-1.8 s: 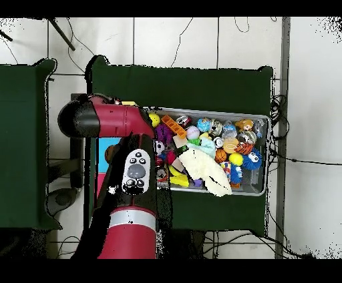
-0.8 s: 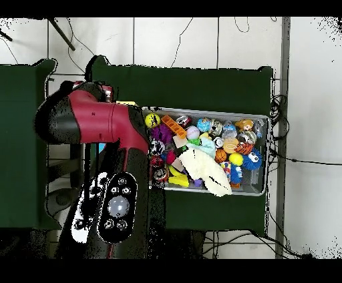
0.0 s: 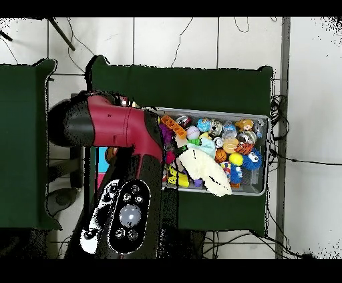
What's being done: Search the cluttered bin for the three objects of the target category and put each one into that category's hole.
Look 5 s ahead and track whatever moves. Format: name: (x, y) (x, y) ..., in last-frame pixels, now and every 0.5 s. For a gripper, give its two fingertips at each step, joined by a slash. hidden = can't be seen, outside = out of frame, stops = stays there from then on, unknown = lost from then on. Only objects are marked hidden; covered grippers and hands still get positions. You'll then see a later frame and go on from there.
gripper: (119, 95)/(119, 95) (128, 102)/(128, 102) (133, 110)/(133, 110) (129, 116)/(129, 116) (124, 118)/(124, 118) (125, 116)/(125, 116) (124, 110)/(124, 110) (118, 105)/(118, 105) (118, 106)/(118, 106) (140, 90)/(140, 90) (179, 72)/(179, 72)

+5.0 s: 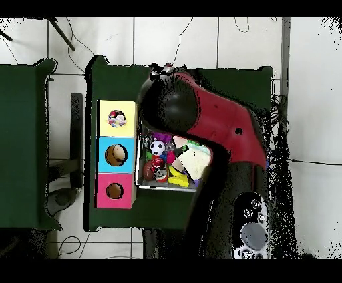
gripper: (181, 72)/(181, 72) (212, 89)/(212, 89) (210, 114)/(210, 114) (208, 134)/(208, 134) (219, 138)/(219, 138) (212, 143)/(212, 143) (202, 153)/(202, 153) (217, 164)/(217, 164) (236, 165)/(236, 165) (231, 170)/(231, 170) (221, 174)/(221, 174)

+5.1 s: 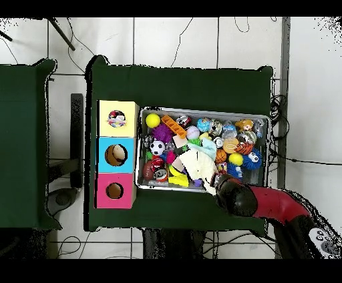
gripper: (220, 175)/(220, 175) (222, 175)/(222, 175) (227, 172)/(227, 172) (225, 169)/(226, 170) (221, 166)/(231, 168) (220, 161)/(231, 164) (219, 155)/(229, 159) (224, 154)/(234, 159) (230, 157)/(239, 163) (227, 161)/(236, 166) (221, 165)/(230, 171)

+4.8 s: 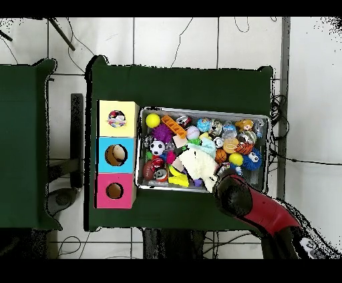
polka-dot cloth: (226, 171) (226, 171) (226, 171) (226, 171) (232, 165) (243, 151) (229, 132) (189, 115) (152, 93) (128, 88) (137, 96)
gripper: (222, 164)/(231, 170) (220, 166)/(229, 172) (224, 169)/(224, 170) (224, 170)/(224, 170) (240, 164)/(240, 164) (259, 151)/(259, 151) (235, 134)/(235, 134) (195, 118)/(195, 118) (156, 96)/(156, 96) (132, 88)/(132, 88) (140, 95)/(140, 95)

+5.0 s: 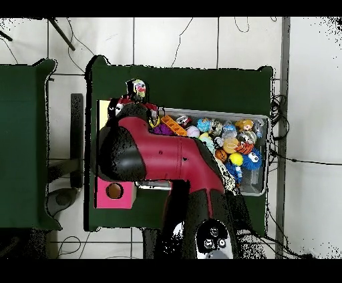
polka-dot cloth: (137, 96) (140, 105) (136, 111) (131, 110) (124, 107) (133, 109) (139, 112) (131, 115) (124, 117) (131, 117) (128, 117)
gripper: (139, 95)/(139, 95) (145, 103)/(145, 103) (137, 111)/(137, 111) (133, 111)/(133, 111) (121, 107)/(121, 107) (128, 106)/(128, 106) (142, 108)/(142, 108) (127, 117)/(127, 117) (113, 122)/(113, 122) (125, 120)/(125, 120) (125, 119)/(125, 119)

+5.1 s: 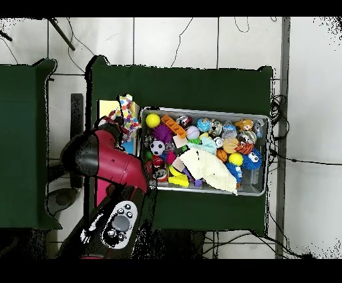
gripper: (122, 119)/(122, 119) (113, 120)/(113, 120) (118, 118)/(118, 118) (122, 118)/(122, 118) (122, 120)/(122, 120) (122, 121)/(122, 121) (122, 122)/(122, 122) (119, 123)/(119, 123) stops

